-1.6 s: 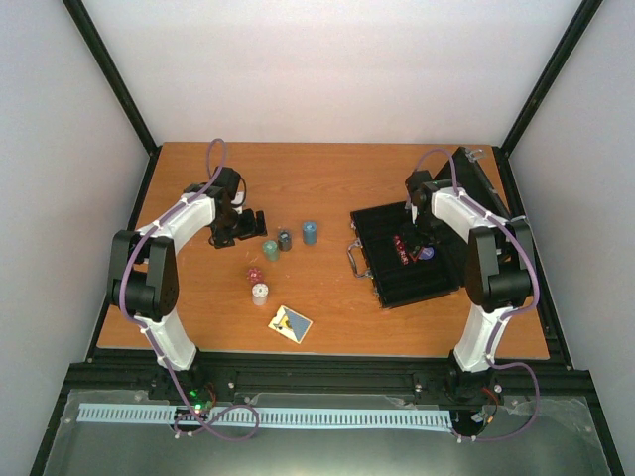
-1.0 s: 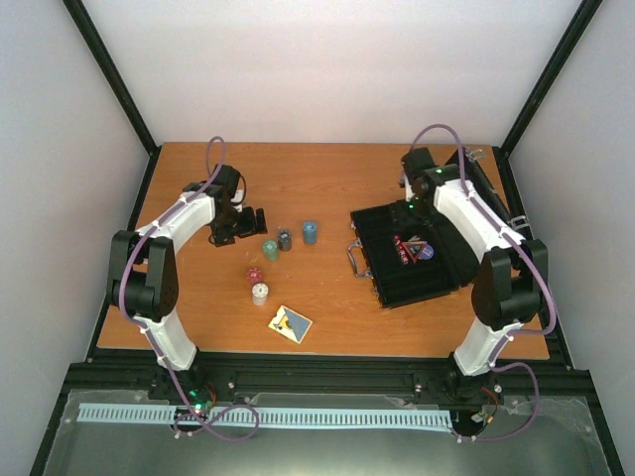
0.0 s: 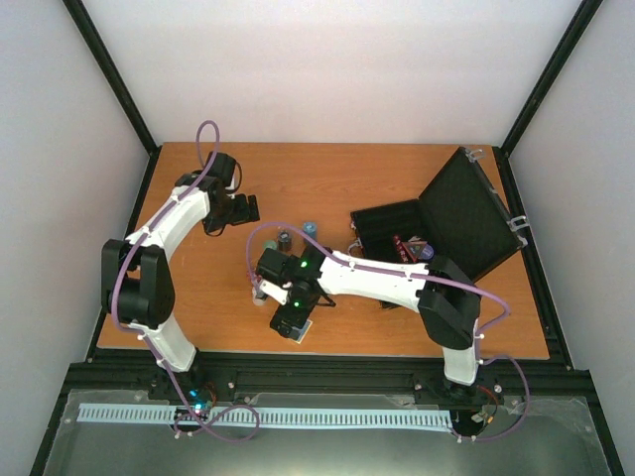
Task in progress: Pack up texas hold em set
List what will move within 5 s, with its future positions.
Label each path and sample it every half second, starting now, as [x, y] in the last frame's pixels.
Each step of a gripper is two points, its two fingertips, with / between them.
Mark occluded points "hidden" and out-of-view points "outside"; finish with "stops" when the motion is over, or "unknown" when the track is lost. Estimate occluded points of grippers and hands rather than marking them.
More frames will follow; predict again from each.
deck of playing cards: [290, 324] [290, 324] [291, 324] [302, 315] [361, 254] [386, 251] [390, 251] [387, 254] stops
robot's left gripper: [221, 225]/[255, 216] [223, 227]/[257, 219] [227, 228]/[260, 219] [226, 236]/[259, 228] stops
robot's right gripper: [283, 334]/[302, 301] [283, 341]/[301, 309] [281, 336]/[297, 312] [293, 324]/[308, 305] [356, 250]/[379, 240] [379, 245]/[401, 239] [376, 250]/[398, 243] [372, 252]/[395, 245] [371, 248]/[399, 241] [374, 253]/[403, 245] [373, 256]/[402, 246]

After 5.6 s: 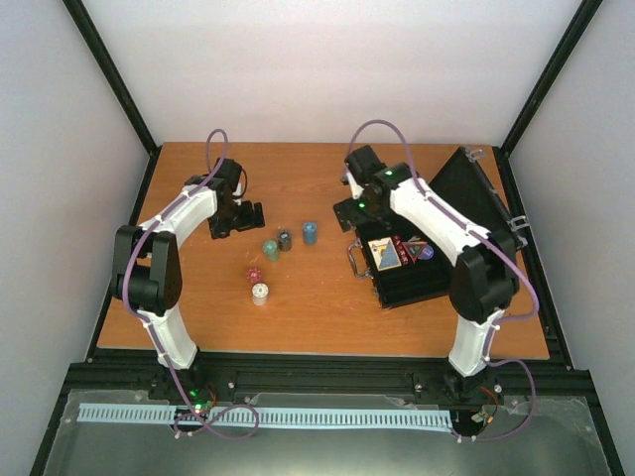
blue chip stack: [310, 233] [310, 233] [310, 233] [316, 228] [324, 221] hidden hidden hidden [402, 212] stops
robot's left gripper: [229, 234]/[261, 225] [228, 237]/[260, 229] [227, 238]/[260, 230] [227, 238]/[260, 231] [228, 242]/[261, 235] [228, 243]/[261, 235] [228, 243]/[260, 236] [228, 244]/[261, 236] [228, 243]/[261, 236] [223, 244]/[256, 237] [221, 250]/[254, 243]
robot's right gripper: [341, 224]/[375, 212] [306, 233]/[334, 221] [298, 233]/[319, 225] [308, 234]/[319, 230] [354, 206]/[367, 201] [392, 198]/[404, 192] [400, 204]/[411, 198] [394, 217]/[420, 202] [355, 204]/[388, 191] [276, 233]/[306, 220] [271, 234]/[300, 226]

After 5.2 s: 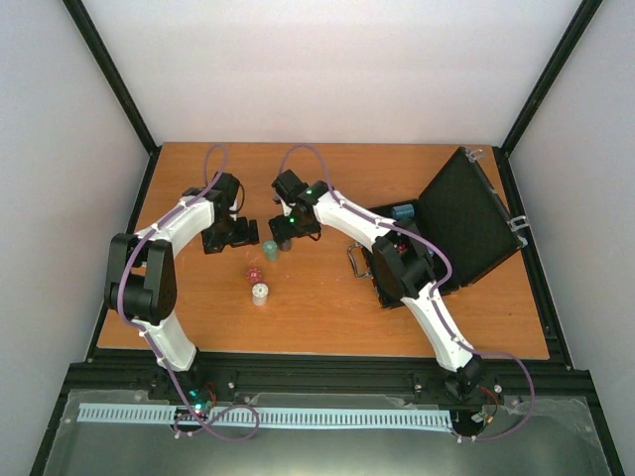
black chip stack: [284, 240] [290, 239] [313, 236] hidden hidden hidden hidden hidden [407, 224] stops
robot's left gripper: [221, 250]/[254, 243] [221, 249]/[254, 242] [221, 249]/[255, 242] [223, 251]/[256, 244] [223, 252]/[256, 245] [223, 253]/[256, 246] [223, 253]/[256, 246] [222, 253]/[256, 246] [206, 254]/[241, 247] [197, 260]/[231, 252] [197, 262]/[232, 254]
robot's right gripper: [275, 240]/[301, 232] [285, 239]/[297, 236] [316, 232]/[328, 225] [393, 224]/[405, 216] [400, 225]/[411, 217] [401, 227]/[425, 210] [374, 231]/[402, 218] [298, 241]/[325, 226] [264, 247]/[289, 233] [259, 256]/[280, 243] [274, 249]/[284, 242]

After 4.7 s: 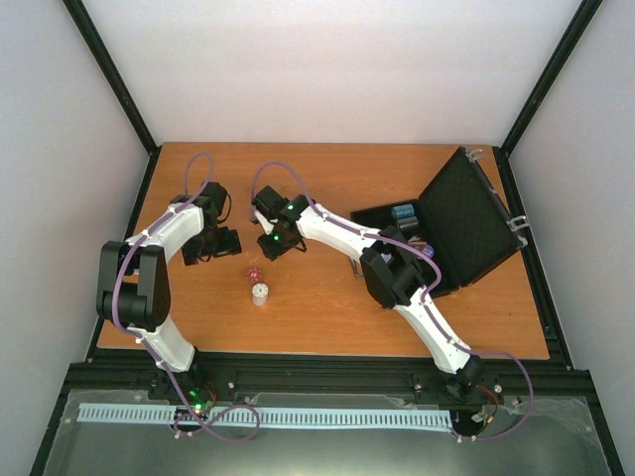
robot's right gripper: [266, 255]/[278, 247] [291, 245]/[301, 238] [364, 212]/[375, 204] [376, 219]/[385, 211] [376, 222]/[397, 203] [343, 229]/[372, 208] [271, 267]/[295, 245] [247, 282]/[269, 263] [245, 281]/[259, 268] [257, 268]/[268, 258] [310, 219]/[322, 210]

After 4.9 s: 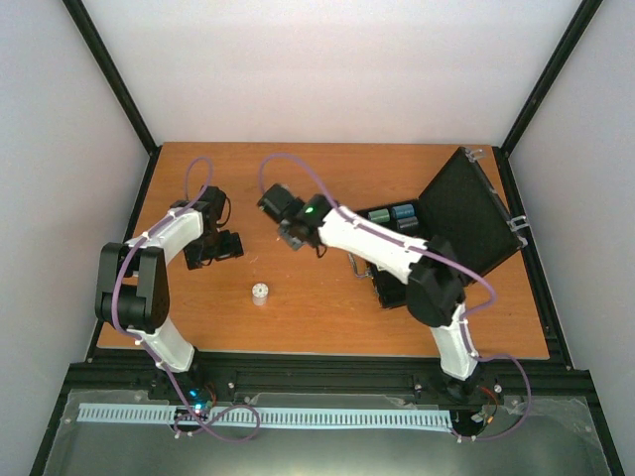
robot's left gripper: [201, 265]/[236, 256] [202, 265]/[236, 256] [203, 268]/[237, 259] [203, 269]/[237, 260] [203, 267]/[237, 258] [204, 267]/[238, 257] [203, 269]/[237, 259] [203, 269]/[237, 260] [207, 274]/[240, 263] stops
robot's right gripper: [299, 228]/[311, 218] [365, 230]/[374, 220] [379, 227]/[388, 218] [371, 234]/[390, 216] [314, 256]/[341, 230] [261, 289]/[284, 265] [251, 298]/[268, 280] [262, 291]/[271, 283] [348, 263]/[360, 255] [422, 269]/[434, 264] [426, 270]/[440, 263]

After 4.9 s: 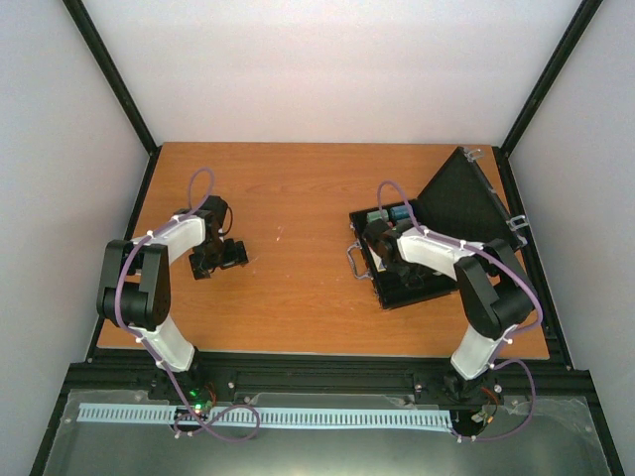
robot's right gripper: [428, 269]/[440, 263] [416, 275]/[443, 261] [383, 236]/[421, 225] [430, 172]/[473, 168] [457, 185]/[499, 183] [442, 193]/[485, 192] [409, 197]/[450, 199] [392, 207]/[434, 208] [458, 188]/[502, 186] [460, 198]/[503, 199] [441, 190]/[481, 196]

